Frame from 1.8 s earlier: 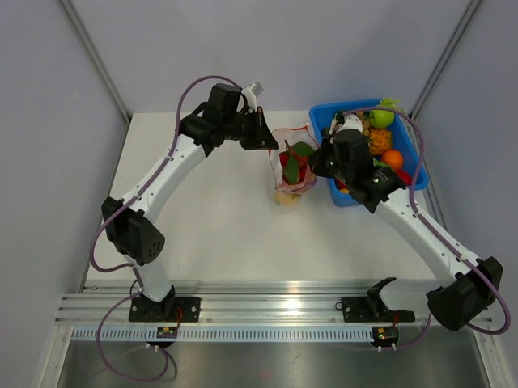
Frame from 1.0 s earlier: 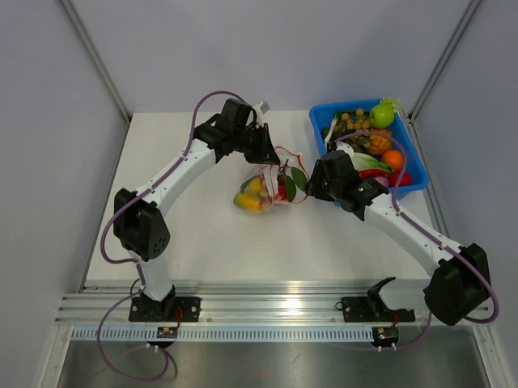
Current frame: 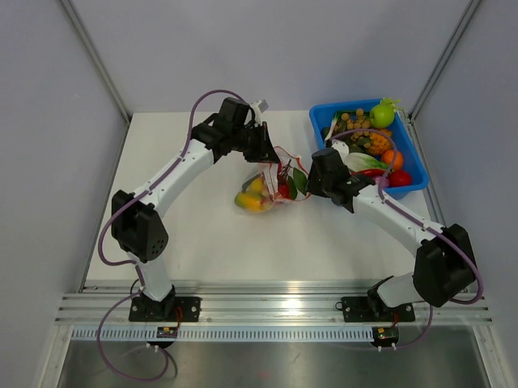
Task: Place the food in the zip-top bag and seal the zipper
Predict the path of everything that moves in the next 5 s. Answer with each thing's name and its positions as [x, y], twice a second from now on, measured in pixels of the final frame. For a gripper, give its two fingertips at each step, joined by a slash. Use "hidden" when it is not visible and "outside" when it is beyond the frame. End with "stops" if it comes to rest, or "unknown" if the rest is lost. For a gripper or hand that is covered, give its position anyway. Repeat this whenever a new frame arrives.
clear zip-top bag with orange zipper: [274, 183] [274, 183] [274, 181] [279, 174] [282, 175] [284, 179] [286, 179] [285, 177] [279, 184] stops
robot's left gripper: [279, 161]/[279, 161] [279, 161]/[279, 161] [279, 162]/[279, 162] [277, 162]/[277, 162] [271, 142]/[271, 142] [266, 168]/[276, 169] [265, 181]/[277, 182] [276, 179]/[276, 179] [266, 179]/[273, 180] [258, 155]/[275, 158] [267, 162]/[277, 164]
robot's right gripper: [307, 184]/[316, 187] [306, 185]/[316, 187] [309, 182]/[319, 184] [310, 182]/[310, 182] [311, 169]/[311, 169] [313, 182]/[313, 182] [313, 182]/[313, 182] [312, 182]/[312, 182] [309, 178]/[309, 178] stops

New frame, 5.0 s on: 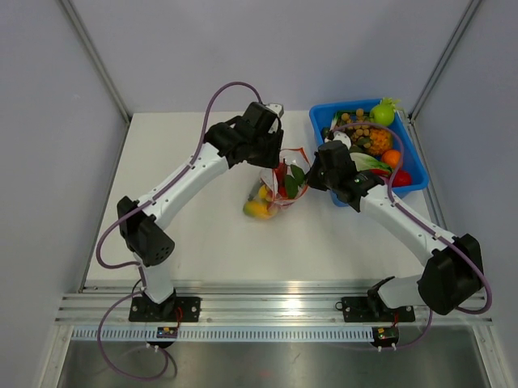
clear zip-top bag with orange zipper: [278, 184] [275, 174] [283, 176] [288, 181] [289, 183] [289, 183] [288, 184] [292, 182] [294, 181] [295, 182] [297, 185]
purple onion: [379, 183] hidden hidden [379, 183] [376, 183] [372, 183] [367, 183] [367, 175] [353, 165] [330, 167] [312, 172]
robot's left gripper: [267, 162]/[277, 164] [274, 151]/[274, 151] [279, 154]/[279, 154] [291, 162]/[291, 162] [292, 164]/[292, 164] [292, 164]/[292, 164] [291, 165]/[291, 165] [299, 160]/[299, 160] [303, 157]/[303, 157] stops
robot's right gripper: [306, 177]/[306, 177] [303, 172]/[303, 172] [301, 166]/[315, 169] [360, 148]/[381, 160] [370, 171]/[393, 184] [362, 171]/[384, 182] [357, 174]/[375, 182] [361, 165]/[376, 173] [357, 150]/[373, 158] [315, 152]/[330, 158] [301, 159]/[315, 166]

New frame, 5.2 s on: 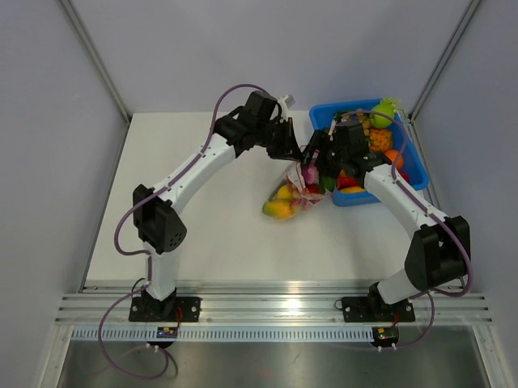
clear zip-top bag with orange zipper: [299, 187] [296, 181] [296, 182] [292, 181] [293, 182] [292, 179] [292, 166] [285, 164] [288, 171] [281, 174] [284, 174]
purple onion: [309, 173] [306, 174] [305, 175] [301, 176] [301, 176] [298, 170] [290, 156] [281, 154] [280, 161] stops
robot's left gripper: [303, 158]/[303, 158] [300, 154]/[300, 154] [298, 154]/[298, 154] [296, 156]/[296, 156] [296, 156]/[296, 156] [288, 150]/[288, 150] [283, 151]/[283, 151] [275, 145]/[275, 145] [272, 145]/[272, 145] [275, 151]/[275, 151] [278, 149]/[278, 149]
robot's right gripper: [296, 161]/[314, 169] [305, 158]/[326, 166] [320, 179]/[338, 185] [326, 181]/[342, 187] [329, 185]/[338, 188] [324, 172]/[324, 172] [313, 166]/[313, 166] [309, 155]/[309, 155] [308, 158]/[308, 158] [303, 162]/[315, 165] [336, 134]/[356, 139]

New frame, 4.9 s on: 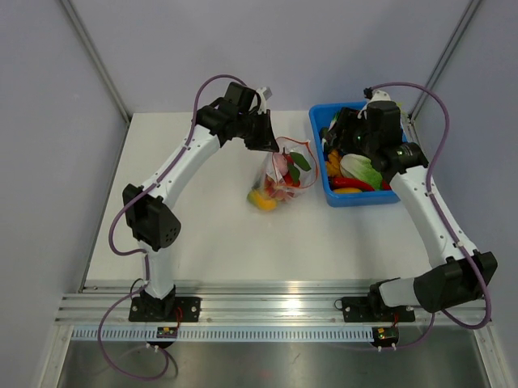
clear zip-top bag with orange zipper: [284, 174] [284, 175] [283, 176] [283, 176] [283, 176] [288, 179] [299, 179] stops
purple onion: [280, 164] [281, 166] [280, 167] [281, 168] [281, 168] [285, 172] [296, 171] stops
red tomato: [393, 183] [393, 183] [393, 183] [393, 183] [389, 182] [389, 171] [379, 159] [338, 163] [314, 186] [310, 194] [307, 190]
robot's left gripper: [278, 149]/[278, 149] [280, 150]/[280, 150] [280, 151]/[280, 151] [281, 152]/[281, 152] [281, 152]/[281, 152] [288, 154]/[288, 154] [298, 152]/[298, 152] [301, 154]/[301, 154] [302, 153]/[302, 153] [302, 153]/[302, 153] [297, 151]/[297, 151]
robot's right gripper: [327, 136]/[347, 140] [355, 150]/[380, 156] [369, 160]/[398, 162] [379, 180]/[407, 183] [380, 181]/[400, 185] [381, 165]/[401, 171] [370, 151]/[389, 158] [320, 155]/[339, 157] [306, 160]/[332, 162] [319, 181]/[336, 183] [322, 186]/[322, 186]

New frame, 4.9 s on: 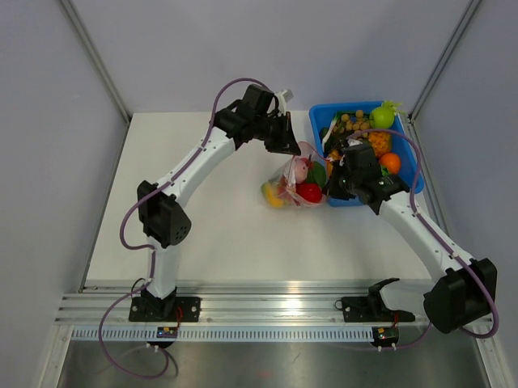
clear zip-top bag with orange zipper: [297, 178] [292, 167] [288, 174] [283, 170] [278, 166] [278, 166] [279, 168] [279, 170] stops
purple onion: [298, 170] [286, 159] [283, 166] [279, 162] [275, 159] hidden hidden hidden [277, 162] stops
red tomato: [308, 192] [298, 173] [304, 175] [289, 176] [277, 177] hidden hidden hidden [269, 190] [265, 188] [265, 188]
robot's left gripper: [300, 152]/[300, 152] [280, 139]/[280, 139] [281, 147]/[281, 147] [272, 145]/[280, 146] [263, 151]/[278, 160] [284, 174]/[296, 189] [285, 172]/[293, 183] [283, 182]/[283, 182] [271, 184]/[271, 184] stops
robot's right gripper: [324, 191]/[324, 191] [314, 159]/[314, 159] [310, 160]/[310, 160] [297, 176]/[297, 176] [289, 171]/[289, 171] [288, 171]/[288, 171] [288, 169]/[288, 169] [287, 164]/[303, 169] [298, 161]/[321, 154] [309, 178]/[324, 165] [301, 173]/[313, 161]

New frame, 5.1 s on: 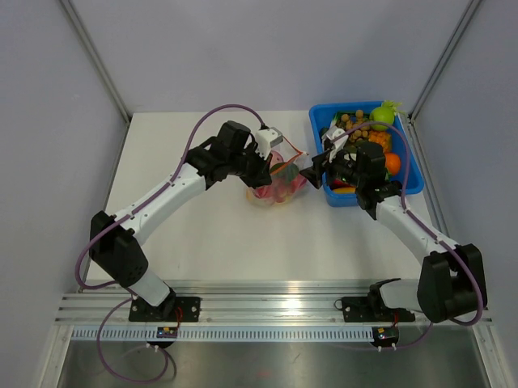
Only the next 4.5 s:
clear zip-top bag with orange zipper: [277, 173] [278, 174] [277, 174] [277, 175] [276, 180] [278, 182] stops
purple onion: [274, 161] [274, 162] [274, 162] [274, 162] hidden hidden hidden [272, 172] stops
robot's left gripper: [271, 182]/[271, 182] [271, 184]/[271, 184] [271, 184]/[271, 184] [265, 158]/[278, 174] [292, 151]/[295, 173] [308, 163]/[306, 182] [308, 171]/[307, 181] [307, 174]/[306, 181] [305, 177]/[305, 178] [304, 180]/[304, 180]
robot's right gripper: [300, 171]/[312, 159] [298, 168]/[305, 159] [300, 165]/[300, 165] [299, 168]/[299, 168] [300, 174]/[300, 174] [301, 177]/[301, 177] [301, 178]/[301, 178] [301, 180]/[301, 180] stops

